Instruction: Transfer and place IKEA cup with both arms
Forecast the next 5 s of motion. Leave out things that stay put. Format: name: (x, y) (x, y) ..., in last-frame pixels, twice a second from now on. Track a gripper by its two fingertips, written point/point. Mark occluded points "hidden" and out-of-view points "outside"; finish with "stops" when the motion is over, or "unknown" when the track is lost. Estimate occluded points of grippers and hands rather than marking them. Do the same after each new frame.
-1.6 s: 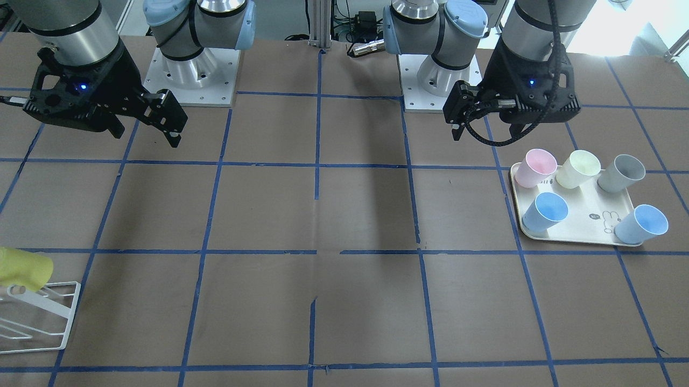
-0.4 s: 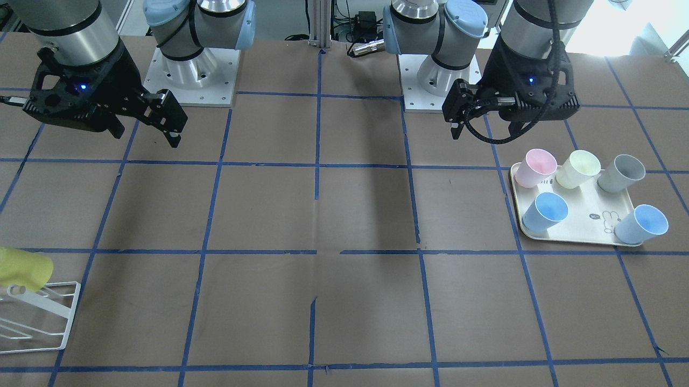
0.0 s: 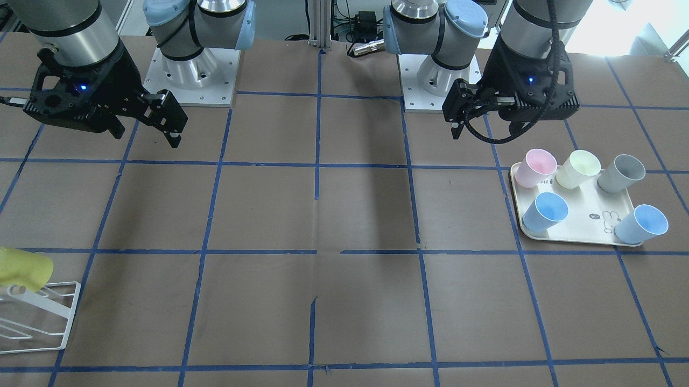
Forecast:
robot's left gripper: (508, 135)/(456, 137) (512, 146)/(459, 148) stops

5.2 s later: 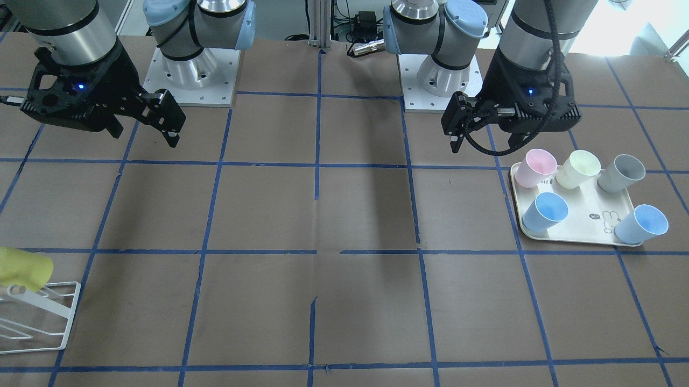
yellow cup: (19, 268) (19, 268) (19, 268) (19, 268) (19, 268) (19, 268) (18, 264) (14, 250) (9, 235) (36, 221) (127, 206)
robot's left gripper: (508, 149)/(455, 151) (508, 149)/(455, 151) (508, 149)/(455, 151) (507, 149)/(455, 151) (507, 149)/(455, 151) (507, 149)/(455, 151) (507, 149)/(455, 151) (507, 149)/(455, 151) (507, 149)/(454, 151) (503, 149)/(451, 150) (491, 148)/(441, 147)
robot's right gripper: (175, 144)/(124, 135) (148, 151)/(94, 146) (55, 172)/outside (26, 204)/outside (19, 231)/outside (26, 245)/outside (32, 253)/outside (28, 258)/outside (19, 237)/outside (29, 200)/outside (128, 190)/(95, 209)

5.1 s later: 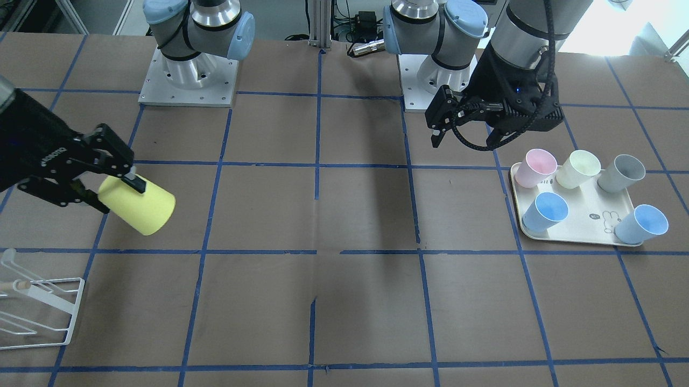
yellow cup: (138, 204) (200, 203) (243, 198) (272, 191) (300, 183) (303, 184) (304, 184) (305, 185) (304, 187) (306, 187) (309, 188)
robot's left gripper: (486, 148)/(436, 146) (449, 158)/(412, 149) (427, 176)/(414, 159) (385, 179)/(385, 158) (364, 183)/(371, 162) (365, 203)/(374, 187) (352, 205)/(359, 190) (342, 205)/(348, 188) (334, 204)/(343, 187) (327, 207)/(336, 190) (315, 202)/(323, 185)
robot's right gripper: (140, 190)/(109, 207) (224, 189)/(196, 203) (237, 188)/(209, 203) (273, 183)/(249, 201) (298, 171)/(280, 192) (299, 171)/(282, 193) (299, 173)/(282, 194) (299, 172)/(282, 193) (300, 174)/(283, 195) stops

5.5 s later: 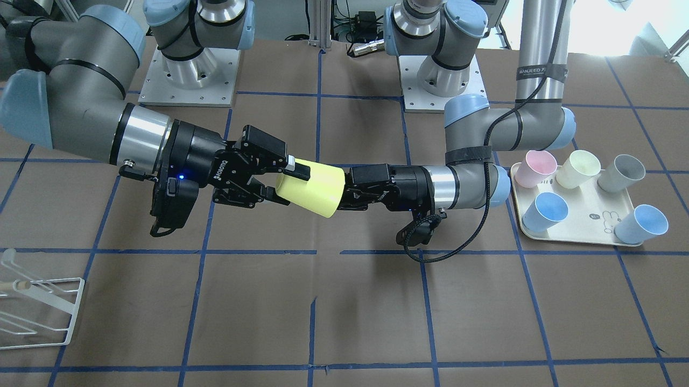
yellow cup: (312, 188) (310, 183) (308, 178) (323, 199) (348, 233) (412, 239) (484, 231) (560, 212) (620, 199) (607, 211) (597, 216)
robot's left gripper: (312, 198)/(318, 184) (312, 192)/(314, 187) (314, 188)/(314, 187) (320, 195)/(320, 194) (361, 235)/(361, 235) (424, 248)/(423, 249) (517, 226)/(516, 226) (623, 196)/(621, 196) (642, 202)/(640, 202) (625, 213)/(624, 213) (615, 220)/(614, 219)
robot's right gripper: (307, 175)/(290, 196) (307, 175)/(290, 197) (305, 170)/(281, 200) (305, 172)/(280, 200) (301, 173)/(277, 200) (272, 203)/(236, 220) (214, 223)/(167, 228) (196, 225)/(147, 228) (192, 223)/(141, 226) (191, 220)/(140, 223) (190, 218)/(139, 220)

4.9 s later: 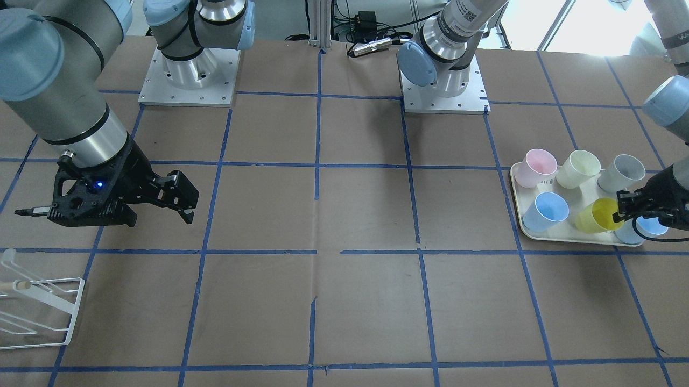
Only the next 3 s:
robot's left gripper: (617, 219)/(615, 219) (611, 220)/(610, 220) (615, 220)/(602, 217) (636, 207)/(601, 202) (586, 189)/(543, 191) (514, 154)/(466, 159) (509, 143)/(458, 146)
robot's right gripper: (190, 218)/(139, 220) (190, 217)/(139, 219) (190, 217)/(140, 219) (192, 216)/(142, 219) (181, 214)/(129, 214) (173, 183)/(118, 182) (170, 141)/(113, 139)

